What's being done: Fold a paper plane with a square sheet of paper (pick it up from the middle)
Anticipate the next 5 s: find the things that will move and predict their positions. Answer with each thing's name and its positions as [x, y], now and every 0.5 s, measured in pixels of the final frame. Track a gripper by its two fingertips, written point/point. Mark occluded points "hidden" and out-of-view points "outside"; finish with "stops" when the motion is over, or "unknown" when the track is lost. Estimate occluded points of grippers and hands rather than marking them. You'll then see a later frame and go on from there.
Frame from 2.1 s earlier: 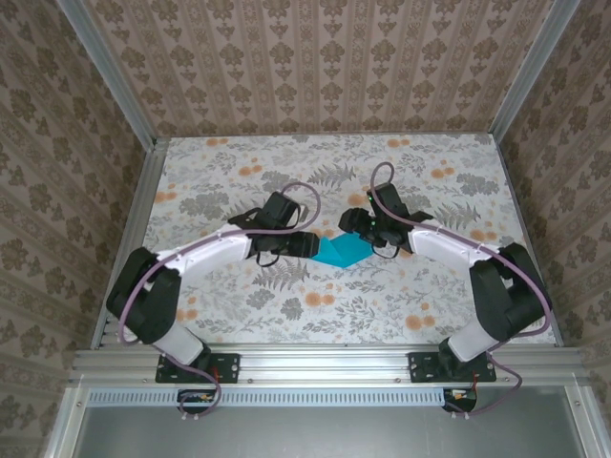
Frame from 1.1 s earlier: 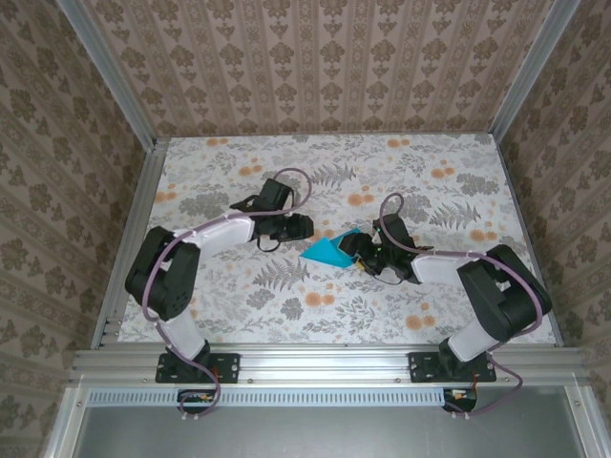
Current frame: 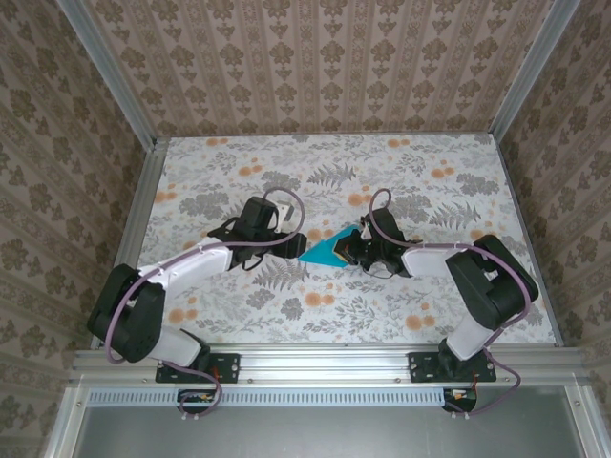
robot's left gripper: [280, 237]/[302, 242] [302, 240]/[319, 255] [310, 248]/[321, 263] [317, 252]/[323, 263] [321, 251]/[324, 256] [323, 258]/[325, 260] [328, 253]/[330, 255] [325, 254]/[327, 255] stops
robot's right gripper: [333, 251]/[333, 251] [332, 250]/[333, 251] [332, 249]/[333, 250] [331, 247]/[332, 248] [331, 247]/[334, 251] [347, 233]/[355, 243] [353, 238]/[362, 246] [342, 250]/[352, 257] [333, 247]/[344, 254] stops

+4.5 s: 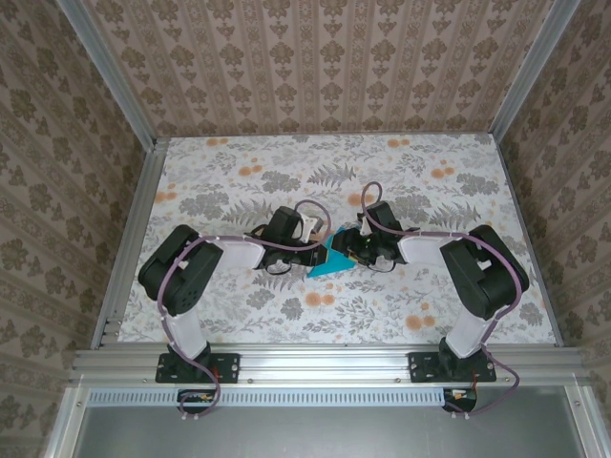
robot's left gripper: [324, 256]/[327, 256] [322, 256]/[327, 257] [318, 262]/[322, 262] [321, 262]/[325, 262] [321, 259]/[328, 259] [302, 251]/[313, 250] [324, 259]/[331, 259] stops

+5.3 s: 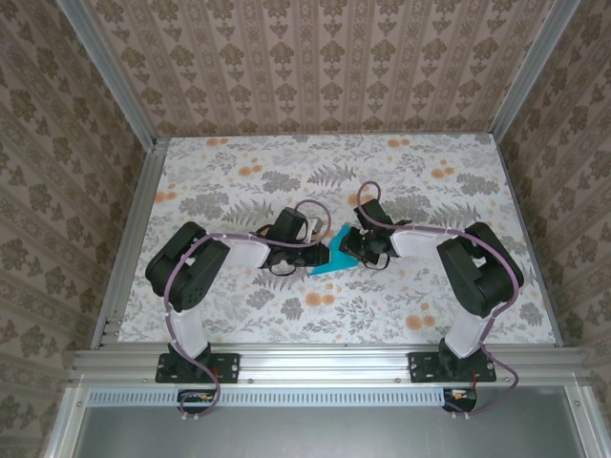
robot's right gripper: [344, 251]/[351, 254] [346, 247]/[360, 254] [341, 241]/[361, 248] stops

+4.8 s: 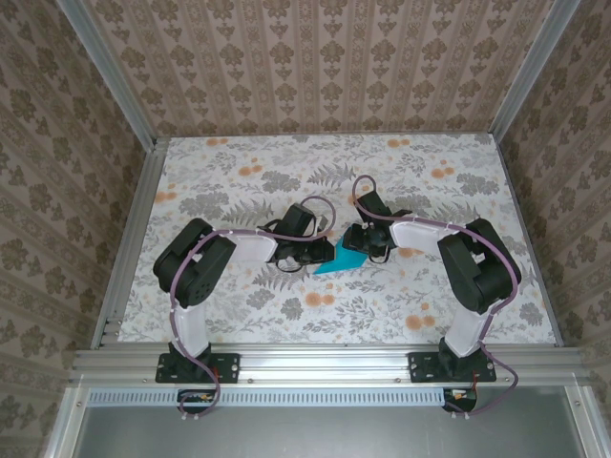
robot's right gripper: [349, 245]/[363, 249] [349, 245]/[363, 250] [349, 245]/[363, 250] [349, 246]/[363, 250] [348, 245]/[363, 250] [347, 239]/[363, 244] [341, 239]/[345, 241] [339, 251]/[342, 252] [343, 255]/[345, 255] stops

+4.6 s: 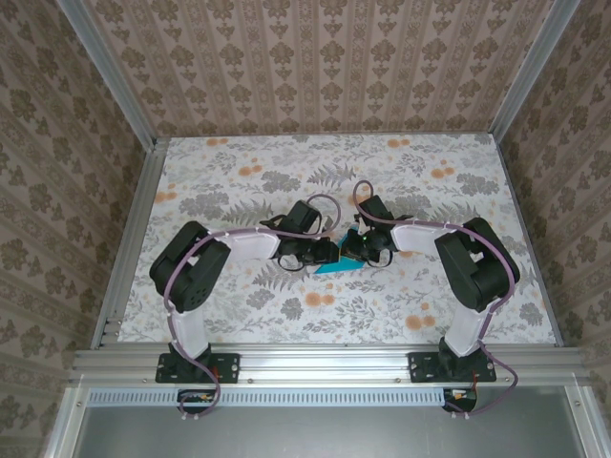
robot's left gripper: [332, 260]/[337, 259] [328, 267]/[333, 267] [324, 267]/[329, 266] [319, 265]/[325, 266] [318, 265]/[323, 266] [318, 269]/[323, 270] [318, 267]/[319, 268] [312, 262]/[318, 263] [325, 265]/[328, 265] [321, 266]/[323, 267] [317, 264]/[320, 265]

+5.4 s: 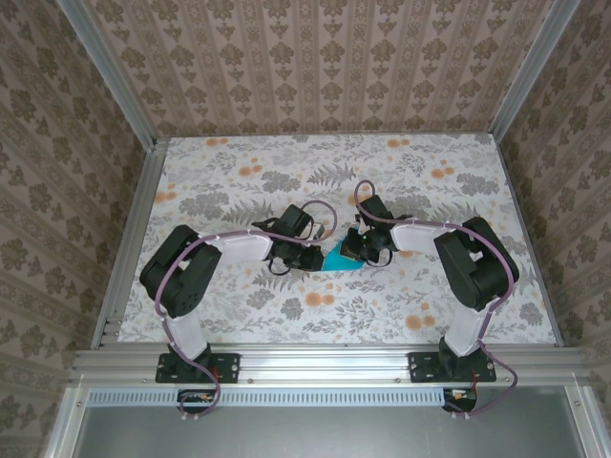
robot's right gripper: [343, 254]/[345, 255] [343, 254]/[345, 255] [343, 254]/[345, 255] [343, 254]/[345, 255] [343, 254]/[345, 255] [344, 251]/[347, 252] [341, 241]/[343, 243] [338, 252]/[341, 253] [351, 245]/[354, 247] [369, 236]/[371, 238] [364, 227]/[367, 228]

